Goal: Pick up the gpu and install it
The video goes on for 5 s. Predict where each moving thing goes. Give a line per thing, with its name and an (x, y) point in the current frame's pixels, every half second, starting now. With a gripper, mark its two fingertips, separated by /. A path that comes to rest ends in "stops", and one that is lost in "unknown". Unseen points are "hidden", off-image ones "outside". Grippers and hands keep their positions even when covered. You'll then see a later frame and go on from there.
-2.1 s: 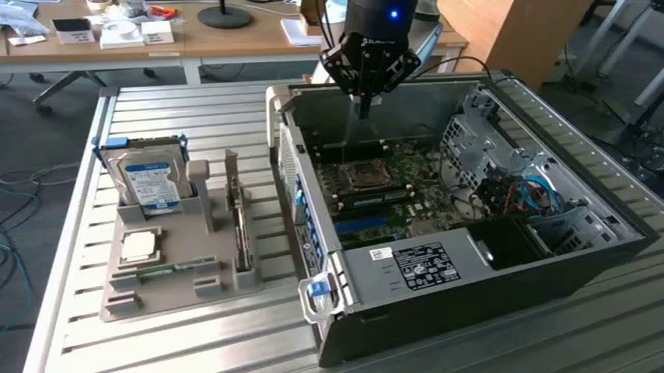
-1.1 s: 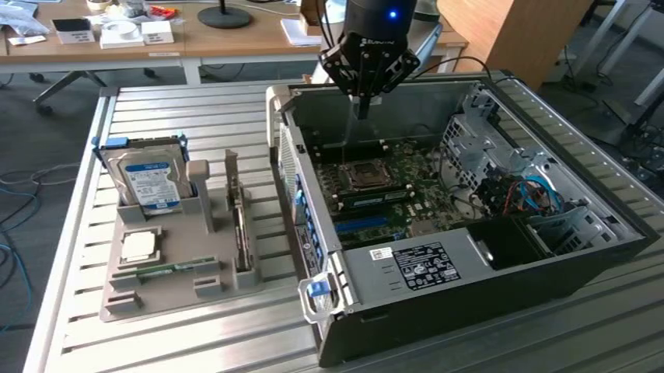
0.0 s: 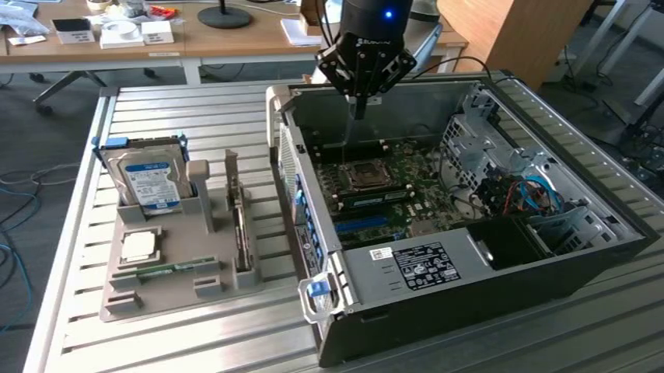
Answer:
gripper: (356, 116)/(356, 116) (353, 117)/(353, 117) (350, 117)/(349, 117) (347, 117)/(347, 117) (345, 118)/(345, 118) (342, 118)/(341, 118) (336, 119)/(335, 119) (330, 119)/(330, 119) (321, 120)/(321, 120) (313, 121)/(312, 121) (305, 122)/(305, 122)

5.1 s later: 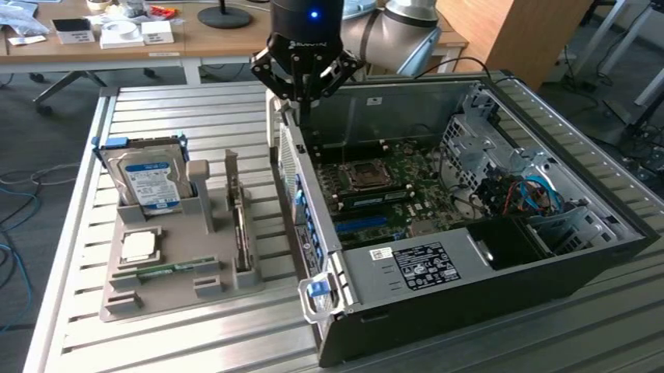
gripper: (304, 122)/(303, 122) (295, 123)/(294, 123) (284, 125)/(284, 125) (271, 126)/(271, 127) (260, 128)/(259, 128) (250, 129)/(250, 129) (241, 130)/(240, 130) (237, 131)/(237, 131) (235, 134)/(234, 134) (233, 140)/(232, 140) (232, 147)/(231, 147)

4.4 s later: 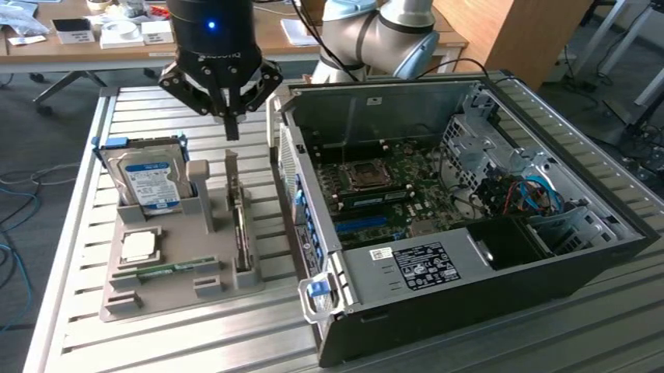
gripper: (233, 138)/(233, 138) (232, 145)/(231, 145) (232, 153)/(232, 153) (234, 160)/(233, 160) (234, 166)/(234, 167) (235, 171)/(234, 171) (234, 175)/(233, 175) stops

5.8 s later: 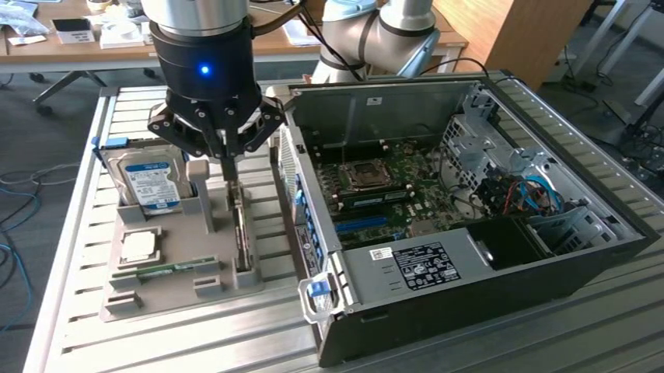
gripper: (232, 178)/(231, 178) (235, 178)/(228, 179) (243, 177)/(220, 179) (246, 176)/(217, 179) (246, 176)/(217, 179) (246, 178)/(217, 181) stops

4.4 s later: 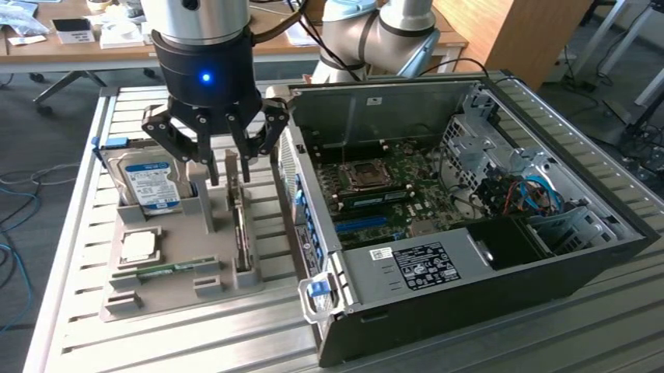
gripper: (246, 180)/(218, 183) (246, 182)/(218, 185) (246, 184)/(218, 187) (247, 185)/(219, 188) (247, 185)/(219, 188) (247, 187)/(219, 190) (247, 189)/(219, 192) stops

